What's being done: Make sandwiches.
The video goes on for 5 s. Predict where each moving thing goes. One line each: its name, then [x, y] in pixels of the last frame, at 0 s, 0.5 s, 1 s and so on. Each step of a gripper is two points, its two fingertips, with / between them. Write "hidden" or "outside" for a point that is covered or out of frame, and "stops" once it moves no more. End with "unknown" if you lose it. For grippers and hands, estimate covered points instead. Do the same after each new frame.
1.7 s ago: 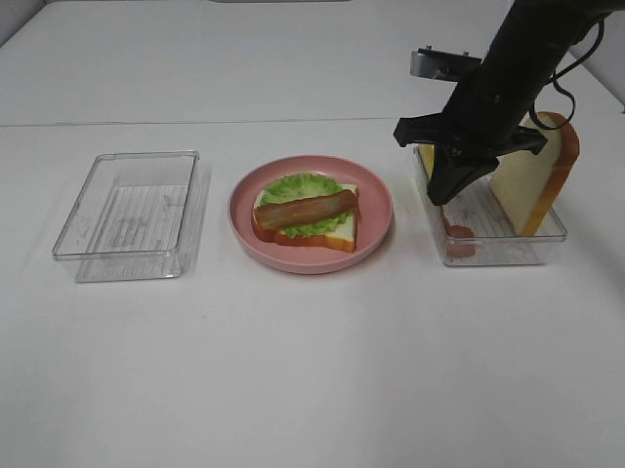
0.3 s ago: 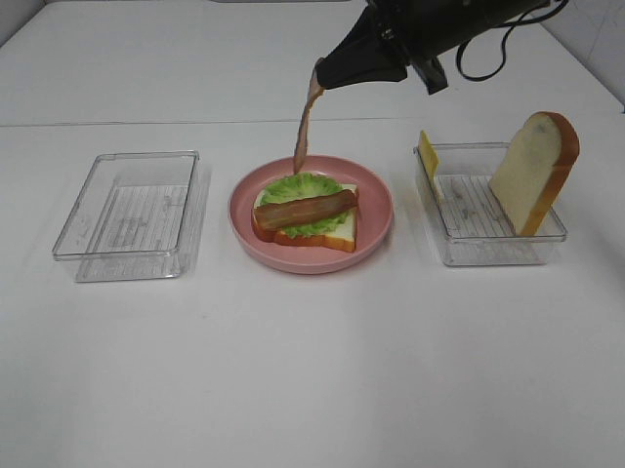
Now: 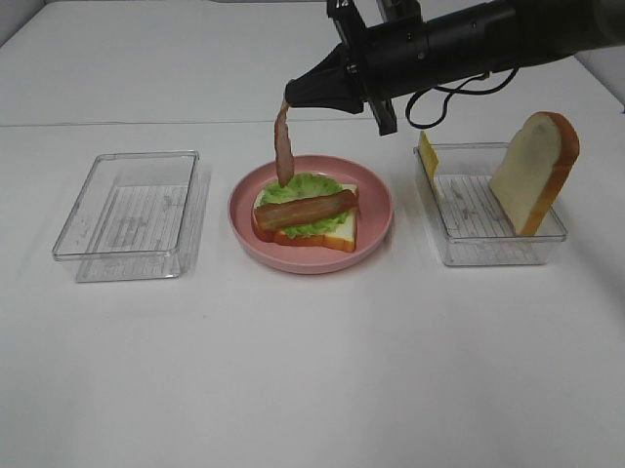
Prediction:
bacon strip: [282, 141] [280, 156] [279, 171] [289, 182] [300, 194] [307, 200] stops
black robot gripper: [286, 89]/[287, 102] [290, 114]/[293, 125] [294, 139]/[298, 147] [302, 155]/[325, 165] [309, 169]/[354, 182] [336, 158]/[394, 167] [384, 119]/[445, 116] [404, 122]/[460, 113] [406, 153]/[453, 142] [419, 163]/[442, 156] [429, 149]/[436, 147]

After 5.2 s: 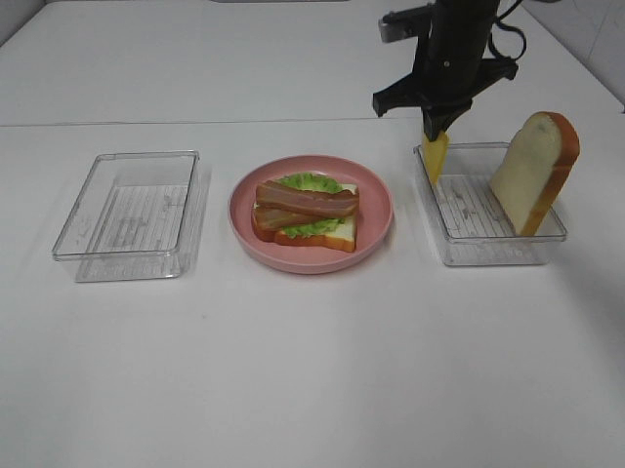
yellow cheese slice: [435, 154] [374, 99] [329, 135] [286, 163] [284, 181] [302, 195] [312, 203] stops
black robot gripper: [430, 140]/[436, 138] [369, 81]/[375, 87] [323, 117]/[329, 123] [279, 148]/[284, 154] [276, 166]/[295, 172] [293, 178]/[332, 183] [306, 172]/[365, 175] [363, 117]/[430, 106] [434, 90]/[507, 70] [472, 116]/[543, 105] [510, 141]/[579, 140]

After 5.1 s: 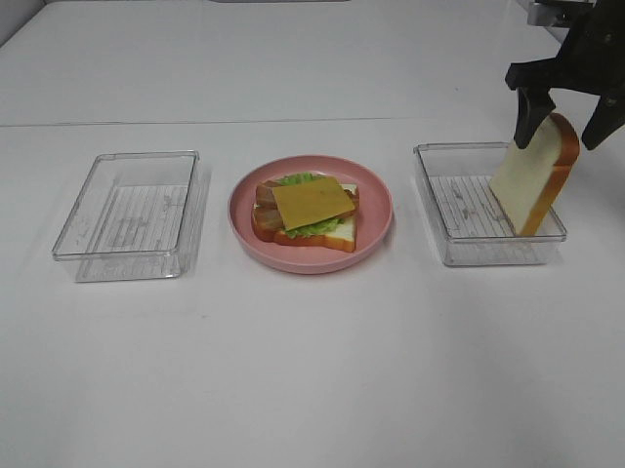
white bread slice: [534, 174] [524, 162] [497, 124] [415, 83] [313, 138] [297, 171] [299, 180] [301, 188] [303, 194] stops
black robot gripper: [520, 148]/[589, 149] [539, 140]/[561, 136] [517, 100]/[541, 97] [443, 59]/[467, 60] [339, 117]/[361, 122] [325, 147]/[350, 156] [351, 147]/[392, 157] [377, 146]/[433, 158] [395, 146]/[464, 159] outside outside

